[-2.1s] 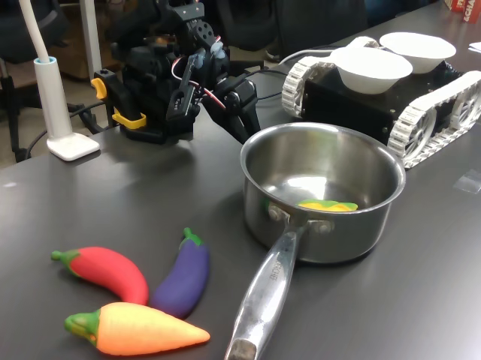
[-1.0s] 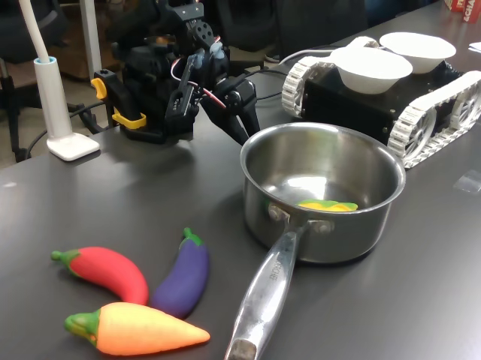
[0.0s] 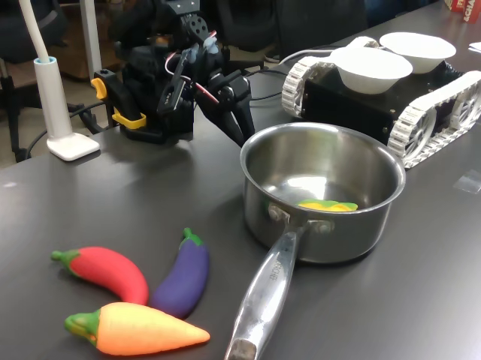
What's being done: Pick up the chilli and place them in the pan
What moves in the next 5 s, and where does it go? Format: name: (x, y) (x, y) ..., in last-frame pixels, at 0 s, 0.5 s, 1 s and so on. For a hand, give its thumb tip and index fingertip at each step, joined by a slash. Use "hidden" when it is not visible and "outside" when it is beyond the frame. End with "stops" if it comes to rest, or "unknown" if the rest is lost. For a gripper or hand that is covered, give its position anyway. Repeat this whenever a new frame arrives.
robot's right gripper: (253, 141) (258, 120) (254, 112) (246, 88) (225, 66) (185, 74) (161, 109) (144, 141) (136, 163) (122, 182) (94, 220)

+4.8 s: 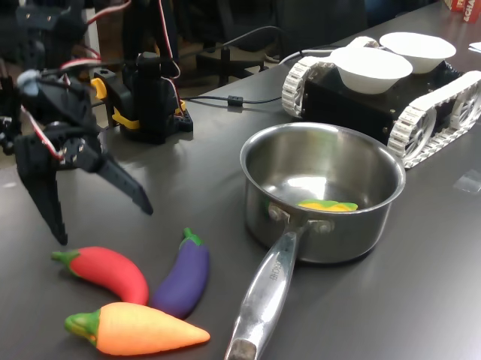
red toy chilli: (107, 272) (108, 272) (109, 272) (106, 270) (98, 266) (115, 224) (148, 158) (189, 113) (242, 100) (294, 87) (301, 123)
robot's right gripper: (105, 204) (90, 236) (102, 260) (98, 277) (91, 272) (125, 235) (152, 160) (195, 90) (249, 63) (309, 70) (319, 110)

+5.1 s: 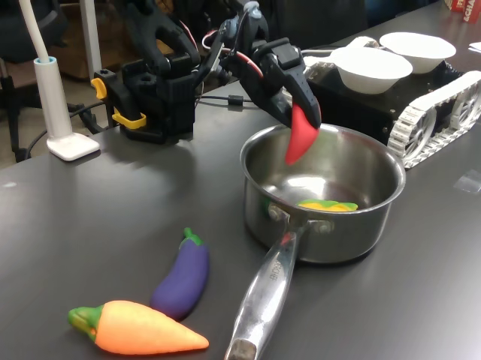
red toy chilli: (303, 130) (319, 130) (313, 181) (302, 199) stops
yellow and green toy corn: (326, 210) (326, 210) (325, 207) (316, 212) stops
robot's right gripper: (317, 118) (327, 114) (325, 82) (309, 65) (289, 48) (280, 66) (275, 88) (263, 138) stops

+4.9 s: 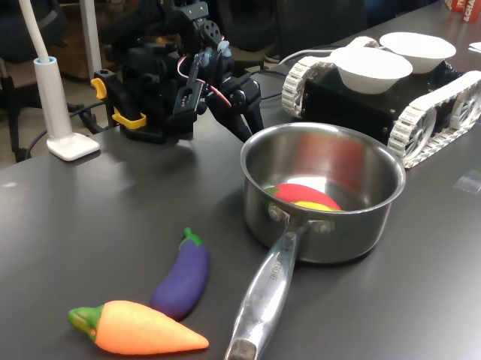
red toy chilli: (302, 199) (302, 199) (302, 199) (302, 199) (303, 199) (305, 199) (307, 196) (306, 192) (267, 145) (175, 211) (161, 292)
orange toy carrot: (135, 328) (135, 328) (135, 328) (135, 328) (135, 328) (135, 328) (135, 328) (135, 328) (135, 328) (106, 320) (74, 311)
purple toy eggplant: (184, 277) (184, 277) (184, 277) (184, 277) (184, 277) (184, 277) (184, 277) (184, 277) (184, 277) (161, 260) (139, 246)
yellow and green toy corn: (316, 212) (316, 212) (316, 212) (316, 212) (316, 212) (316, 213) (316, 213) (319, 211) (330, 198) (333, 192) (332, 194)
human hand: outside (0, 182)/(24, 177) (0, 182)/(20, 176) (3, 171)/(25, 165) (38, 167)/(65, 161) (196, 189)/(238, 187) (293, 202)/(342, 199) (296, 206)/(334, 193) (254, 155)/(296, 135) (153, 212)/(197, 220) (95, 287)/(145, 303)

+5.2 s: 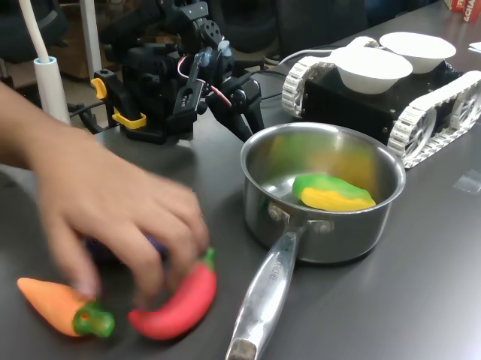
red toy chilli: (182, 303) (169, 297) stops
orange toy carrot: (65, 308) (151, 268) (305, 199) (296, 199) (286, 191) (279, 186) stops
yellow and green toy corn: (333, 193) (335, 192) (336, 193) (278, 218) (133, 267) (76, 289) stops
human hand: (89, 295)/(144, 304) (127, 243)/(179, 257) (286, 156)/(329, 155) (233, 220)/(293, 203) (66, 278)/(143, 242) (1, 233)/(60, 221) (0, 213)/(14, 213) outside outside outside outside

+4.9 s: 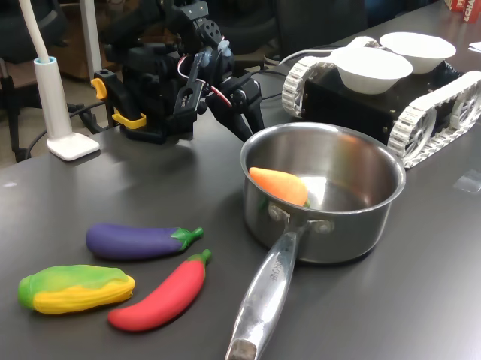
robot's right gripper: (265, 141) (265, 141) (265, 141) (265, 141) (267, 139) (267, 139) (267, 139) (267, 139) (267, 139) (267, 139) (272, 134)

